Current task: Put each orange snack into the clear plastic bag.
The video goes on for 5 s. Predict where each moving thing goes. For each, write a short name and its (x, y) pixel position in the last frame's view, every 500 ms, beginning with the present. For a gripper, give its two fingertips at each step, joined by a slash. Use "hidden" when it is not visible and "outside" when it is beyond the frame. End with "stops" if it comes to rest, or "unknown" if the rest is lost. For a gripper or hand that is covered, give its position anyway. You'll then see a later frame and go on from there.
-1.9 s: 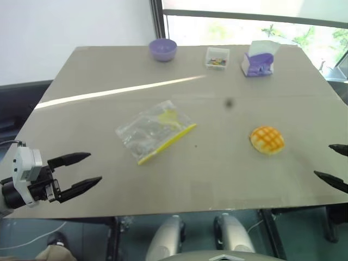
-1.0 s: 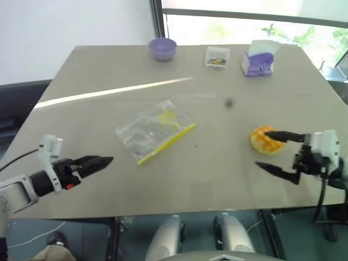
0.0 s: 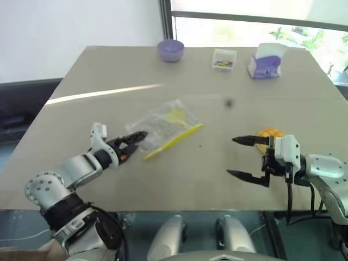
clear plastic bag with yellow zip: (164, 128) (172, 126) (173, 125) (178, 123) (182, 109) (188, 107) (187, 109) (184, 109) (186, 109) (190, 108) (193, 108)
left gripper: (138, 146)/(148, 133) (144, 144)/(148, 139) (147, 144)/(154, 134) (153, 140)/(158, 132) (156, 110)/(159, 106) (157, 77)/(159, 73) (155, 108)/(160, 103) (155, 126)/(161, 122) (160, 127)/(169, 122) (171, 128)/(179, 117) (173, 125)/(178, 119)
right gripper: (232, 139)/(227, 170) (232, 142)/(225, 173) (233, 140)/(225, 171) (233, 138)/(225, 169) (229, 124)/(218, 152) (216, 104)/(203, 129) (211, 108)/(198, 132) (215, 113)/(201, 137) (218, 114)/(204, 138) (220, 113)/(205, 136) (223, 115)/(207, 138)

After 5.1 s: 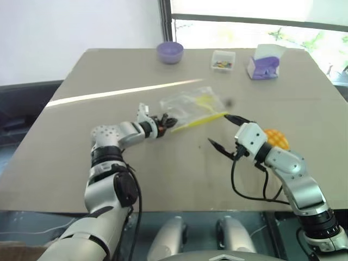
clear plastic bag with yellow zip: (194, 108) (188, 108) (190, 108) (196, 108) (202, 108) (203, 111) (203, 115) (205, 117) (212, 113) (212, 108) (200, 95)
left gripper: (173, 124)/(178, 120) (163, 130)/(167, 127) (165, 122)/(170, 118) (170, 123)/(175, 114) (179, 126)/(184, 117) (180, 128)/(185, 121) (179, 129)/(185, 123) (181, 131)/(188, 122) (194, 128)/(201, 118) (196, 115)/(199, 112) (193, 90)/(195, 87)
right gripper: (223, 115)/(208, 138) (221, 116)/(206, 139) (220, 114)/(204, 137) (231, 122)/(216, 147) (251, 127)/(236, 152) (251, 128)/(237, 154) (248, 130)/(234, 156) (246, 132)/(231, 158) (245, 131)/(228, 156) (242, 128)/(225, 152) (235, 120)/(218, 143)

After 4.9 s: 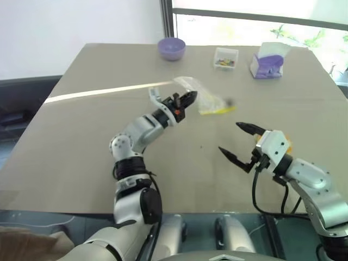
clear plastic bag with yellow zip: (205, 97) (182, 84) (179, 77) (176, 75) (173, 73) (170, 72) (171, 73) (173, 74) (176, 75) stops
left gripper: (195, 95)/(197, 91) (184, 71)/(186, 67) (178, 60)/(180, 58) (176, 59)/(178, 56) (174, 57)/(176, 54) (172, 55)/(173, 52) (173, 55)/(175, 52) stops
right gripper: (235, 123)/(219, 146) (234, 110)/(215, 131) (205, 104)/(188, 124) (201, 102)/(189, 116) (196, 100)/(190, 107) (194, 98)/(191, 100) (197, 93)/(190, 99) (200, 89)/(188, 98) (203, 92)/(191, 101) (205, 96)/(194, 105) (207, 99)/(197, 109)

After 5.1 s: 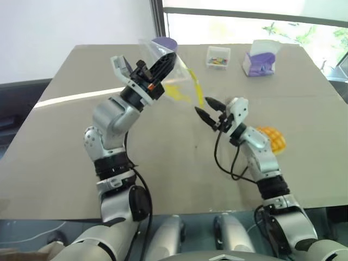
clear plastic bag with yellow zip: (175, 75) (184, 80) (192, 85) (192, 92) (186, 98) (188, 100) (189, 100) (183, 100) (184, 101) stops
left gripper: (175, 55)/(176, 52) (168, 73)/(172, 74) (162, 90)/(169, 96) (162, 102)/(171, 114) (173, 107)/(178, 113) (177, 108)/(182, 113) (177, 111)/(179, 114) (169, 111)/(170, 113) (166, 110)/(168, 112) (168, 111)/(170, 113) (170, 116)/(172, 117)
right gripper: (204, 97)/(195, 107) (210, 94)/(203, 101) (215, 90)/(211, 95) (209, 96)/(207, 98) (196, 104)/(194, 106) (194, 104)/(191, 107) (198, 103)/(191, 111) (212, 112)/(204, 120) (189, 109)/(186, 111) (183, 109)/(181, 111) (183, 111)/(181, 114)

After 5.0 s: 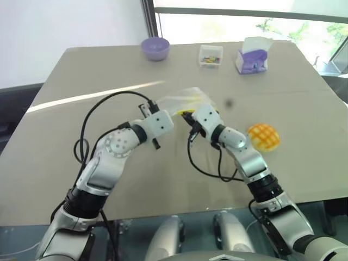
clear plastic bag with yellow zip: (185, 103) (173, 101) (188, 115) (189, 110) (190, 109) (191, 109) (191, 109) stops
left gripper: (170, 116)/(172, 117) (172, 126)/(173, 127) (172, 130)/(174, 132) (170, 125)/(171, 126) (171, 122)/(172, 124) (172, 122)/(173, 123) (172, 121)/(173, 123) stops
right gripper: (183, 111)/(181, 114) (185, 114)/(183, 116) (183, 116)/(181, 120) (197, 111)/(191, 122) (198, 110)/(190, 124) (193, 113)/(188, 123) (189, 117)/(186, 122) (195, 108)/(187, 124) (196, 105)/(188, 122) (197, 102)/(190, 121) (195, 104)/(188, 123)

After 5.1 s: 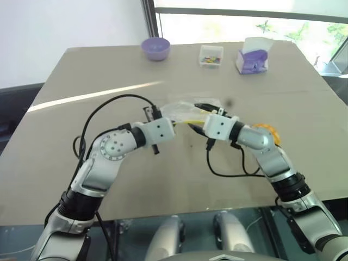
left gripper: (175, 122)/(176, 123) (176, 123)/(178, 125) (177, 124)/(178, 125) (178, 127)/(179, 128) (178, 128)/(180, 130) (177, 125)/(178, 127) (178, 121)/(179, 123) (178, 121)/(180, 123) (180, 122)/(181, 124) (182, 124)/(183, 126) (183, 126)/(185, 128)
right gripper: (194, 104)/(188, 123) (194, 104)/(188, 123) (197, 105)/(191, 124) (204, 107)/(197, 124) (213, 105)/(204, 122) (221, 100)/(208, 120) (211, 112)/(209, 115) (208, 117)/(206, 120) (206, 120)/(204, 123) (204, 123)/(202, 125) (202, 125)/(200, 127)

